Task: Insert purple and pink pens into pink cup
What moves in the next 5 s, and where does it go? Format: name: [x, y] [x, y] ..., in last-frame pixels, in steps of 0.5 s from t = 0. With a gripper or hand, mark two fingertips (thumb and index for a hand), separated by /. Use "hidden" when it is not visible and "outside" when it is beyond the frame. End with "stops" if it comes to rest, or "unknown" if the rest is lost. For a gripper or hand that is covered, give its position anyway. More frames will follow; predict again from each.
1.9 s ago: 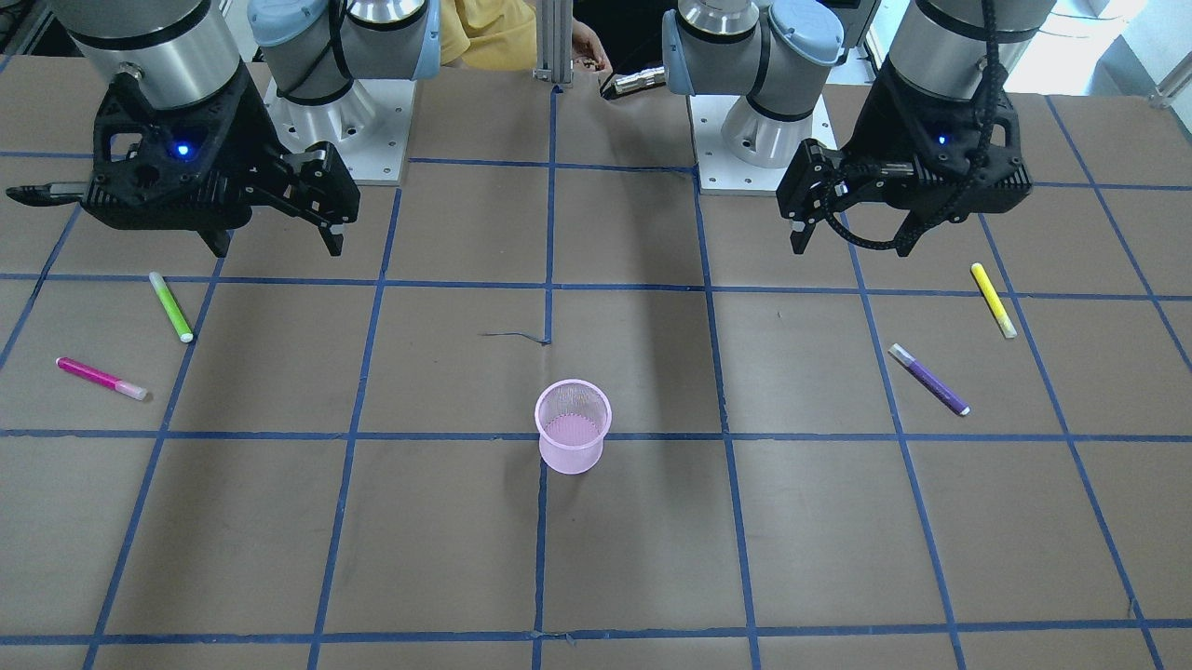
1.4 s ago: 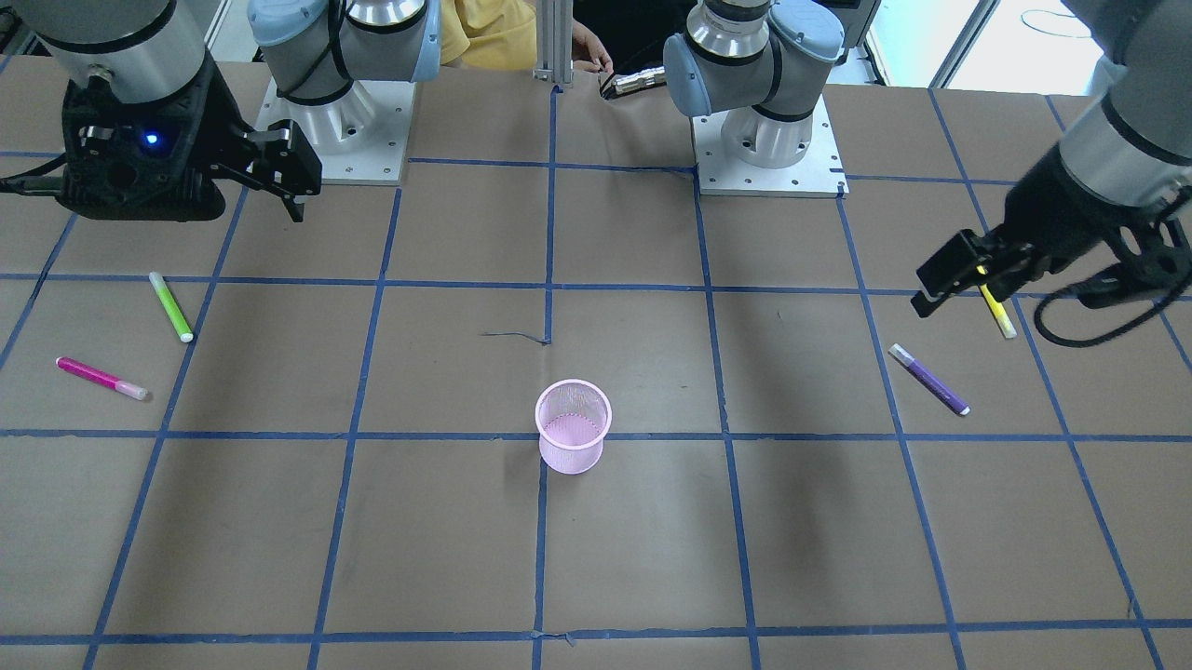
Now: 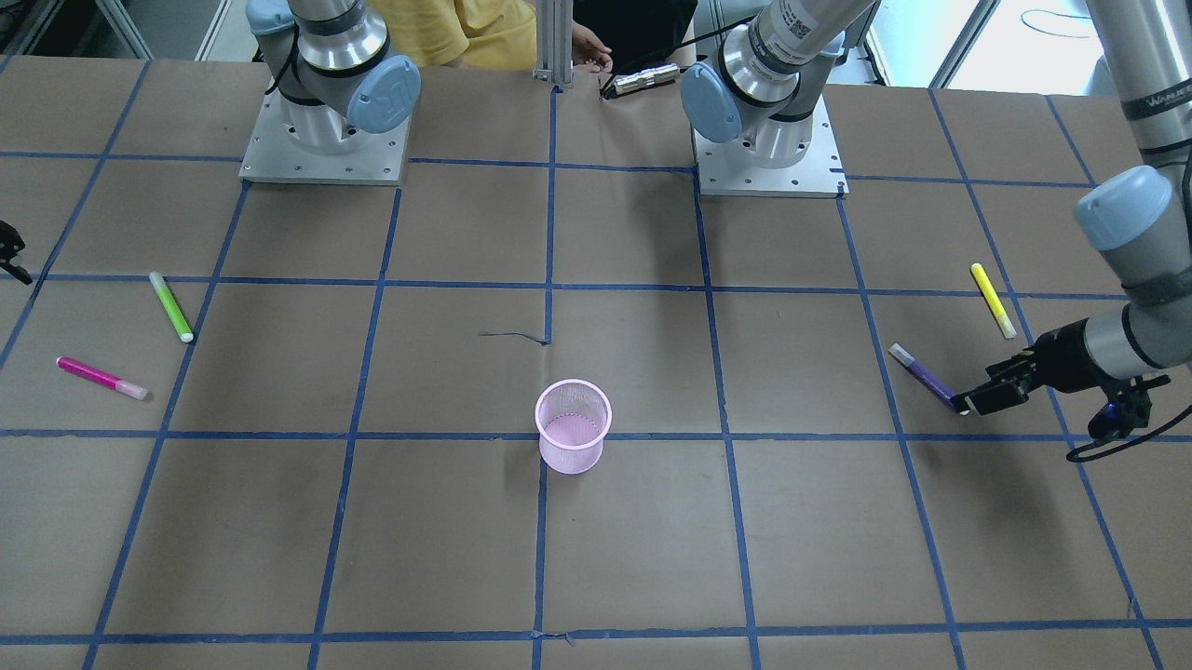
pink pen: [102, 378] [102, 378] [102, 378] [102, 378] [102, 378] [102, 378] [102, 378] [98, 379] [101, 382] [191, 402] [289, 408]
purple pen: [929, 380] [929, 380] [929, 380] [931, 380] [933, 381] [935, 381] [941, 380] [943, 379] [944, 377] [944, 366] [945, 359]
human hand: [607, 52]/[609, 69] [607, 52]/[609, 71] [602, 55]/[610, 69] [598, 53]/[608, 66] [596, 48]/[604, 62] [594, 42]/[600, 54] [590, 33]/[600, 17] [601, 49]/[615, 45] [611, 63]/[629, 71] outside outside
robot's left gripper: [986, 377]/[953, 405] [973, 393]/[947, 425] [963, 397]/[940, 425] [950, 400]/[937, 416] [946, 398]/[941, 404] [960, 399]/[955, 405] [966, 399]/[960, 405] [966, 399]/[960, 405] [970, 396]/[963, 402] [970, 386]/[963, 392] [972, 374]/[964, 378]
robot's right gripper: [25, 283]/outside [45, 324]/outside [69, 342]/[29, 399] [94, 337]/[62, 391] [94, 345]/[63, 396] [98, 350]/[71, 396] [100, 358]/[80, 394] [95, 369]/[87, 383] [75, 373]/[68, 385] [148, 398]/[143, 411] [323, 391]/[319, 405]

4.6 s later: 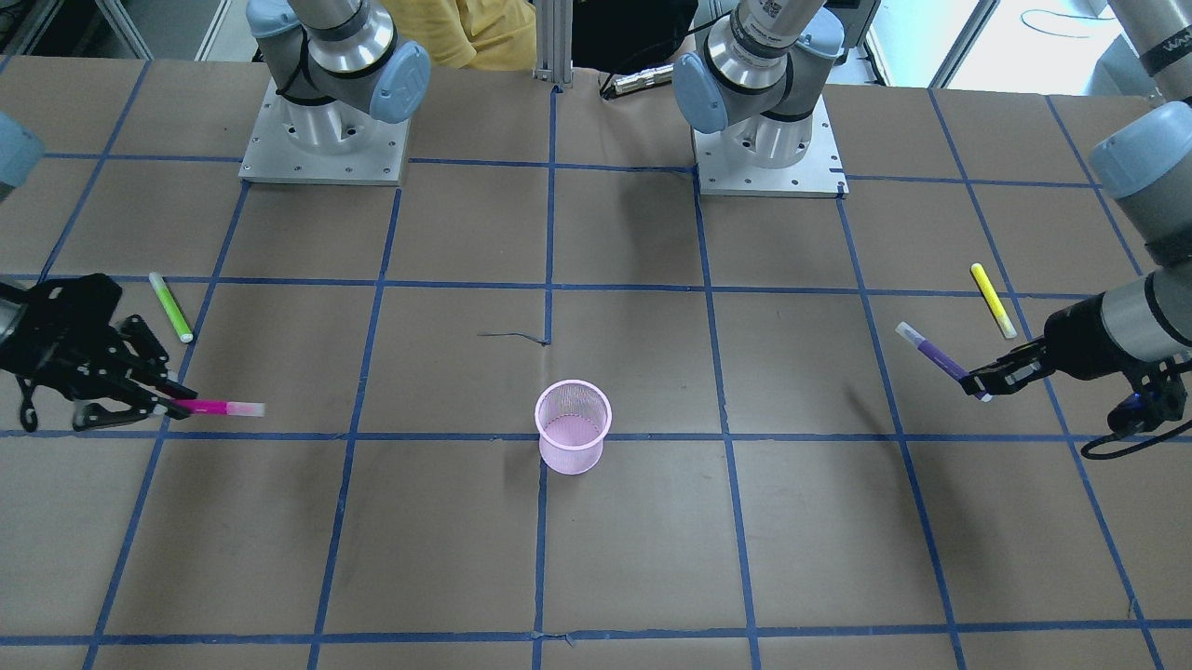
pink pen: [216, 408] [316, 408] [416, 409] [516, 409] [531, 403] [547, 396] [557, 406] [565, 419] stops
purple pen: [944, 363] [945, 358] [945, 353] [946, 348] [945, 348] [944, 348] [925, 354] [902, 362] [793, 380] [676, 398] [655, 404]
robot's left gripper: [969, 382]/[962, 387] [973, 372]/[965, 377] [973, 370]/[964, 375] [973, 369]/[965, 373] [974, 367]/[966, 371] [973, 368]/[964, 372] [972, 367]/[964, 370] [943, 377]/[934, 381] [812, 402]/[803, 408] [711, 403]/[703, 410] [673, 390]/[664, 397]
robot's right gripper: [193, 399]/[188, 412] [367, 390]/[364, 404] [464, 388]/[460, 402] [504, 397]/[500, 410] [519, 382]/[516, 394] [538, 382]/[536, 393] [546, 373]/[539, 412] [506, 352]/[481, 413] [395, 340]/[317, 390] [374, 275]/[273, 298] [371, 245]/[268, 252]

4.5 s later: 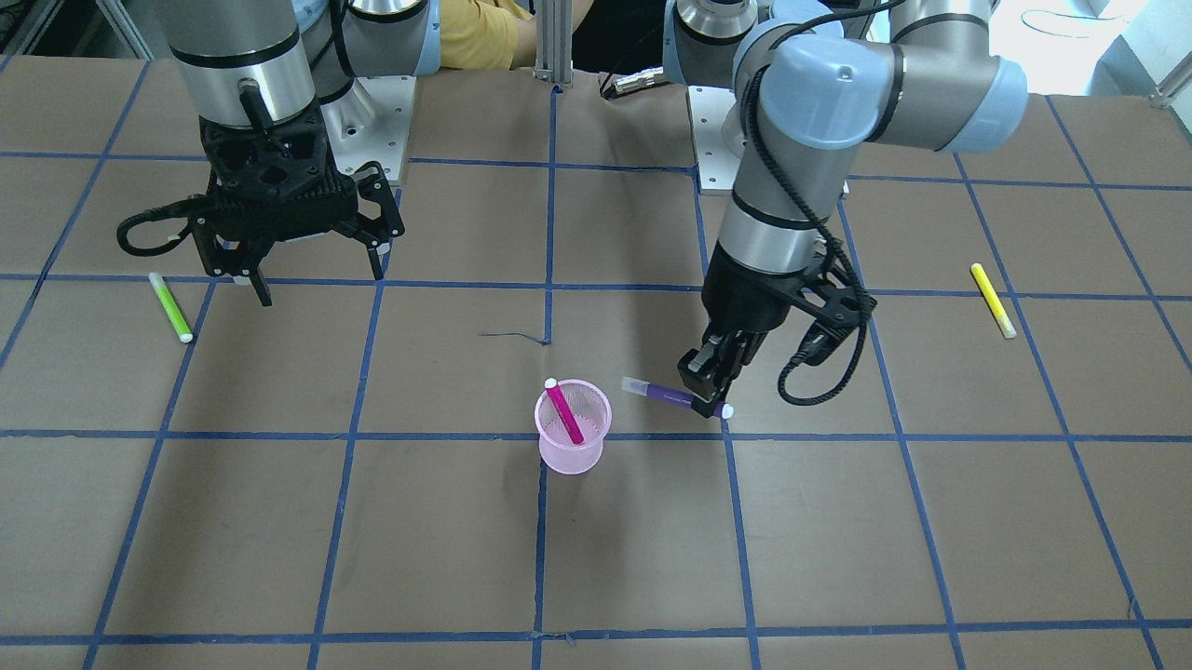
purple pen: [676, 398] [655, 404] [634, 409] [613, 415] [609, 412] [606, 408] [602, 407] [598, 411] [591, 416] [577, 423] [577, 423]
robot's left gripper: [711, 403]/[703, 410] [673, 390]/[664, 397] [659, 411]/[651, 419] [648, 418]/[640, 426] [634, 409]/[625, 417] [635, 406]/[626, 413] [640, 409]/[631, 416] [635, 413]/[627, 422] [629, 413]/[619, 422] [636, 406]/[612, 428] [731, 393]/[675, 433]
robot's right gripper: [374, 275]/[273, 298] [371, 245]/[268, 252] [364, 249]/[261, 248] stops

